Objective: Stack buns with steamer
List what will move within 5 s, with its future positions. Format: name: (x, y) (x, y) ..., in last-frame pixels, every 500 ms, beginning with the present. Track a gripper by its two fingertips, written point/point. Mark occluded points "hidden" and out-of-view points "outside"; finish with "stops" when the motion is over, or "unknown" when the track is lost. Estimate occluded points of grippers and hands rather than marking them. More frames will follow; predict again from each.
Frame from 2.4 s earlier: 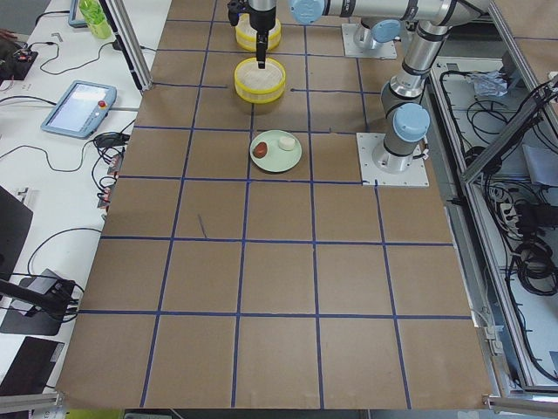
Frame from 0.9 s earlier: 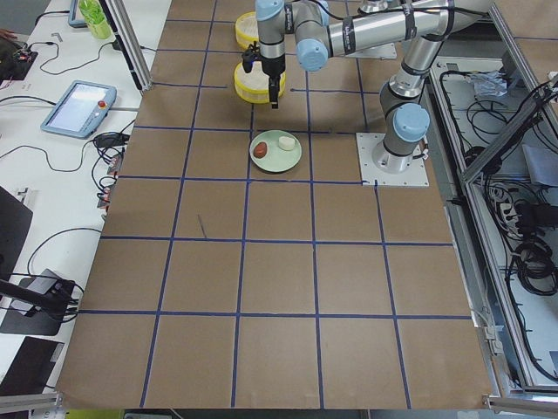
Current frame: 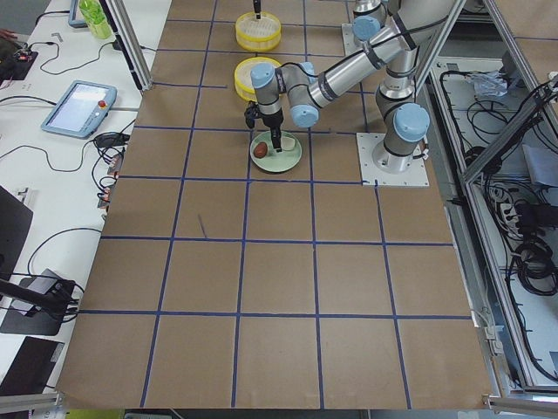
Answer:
white bun: (286, 143) (285, 141) (283, 137) (273, 116) (264, 94) (255, 77) hidden hidden hidden hidden hidden
yellow steamer tier: (258, 31) (258, 31) (258, 30) (258, 21) (258, 13) (257, 10) (252, 32) (249, 50) (252, 56) (256, 63) (258, 66)
right gripper: (279, 151)/(277, 143) (279, 146)/(277, 139) (277, 139)/(276, 133) (269, 115)/(269, 110) (261, 91)/(261, 86) (255, 76)/(255, 70) (255, 99)/(255, 92) (256, 120)/(256, 112) (260, 135)/(260, 127) (264, 149)/(263, 141) (261, 146)/(260, 138)
left gripper: (258, 19)/(258, 14) (258, 18)/(258, 13) (258, 17)/(258, 13) outside outside outside outside (251, 33)/(251, 30) (254, 40)/(254, 37) (257, 47)/(257, 44) (258, 50)/(258, 46)

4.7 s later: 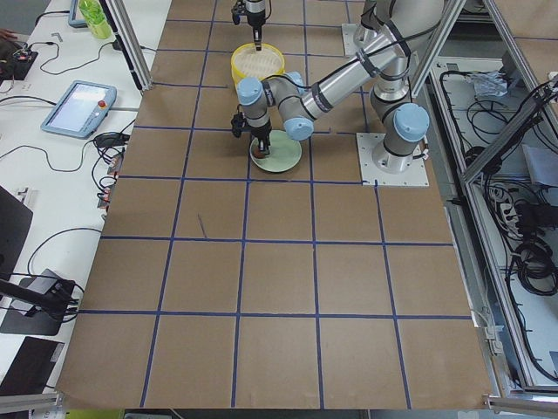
brown bun: (259, 151) (252, 139) (246, 127) (246, 111) (246, 95) (249, 81) (259, 77) (266, 74) stops
right gripper: (265, 155)/(264, 147) (258, 140)/(258, 133) (251, 126)/(252, 120) (251, 111)/(252, 105) (252, 96)/(253, 89) (254, 81)/(255, 75) (260, 70)/(261, 64) (261, 65)/(262, 58) (253, 71)/(253, 64) (259, 68)/(260, 61) (266, 65)/(267, 59)

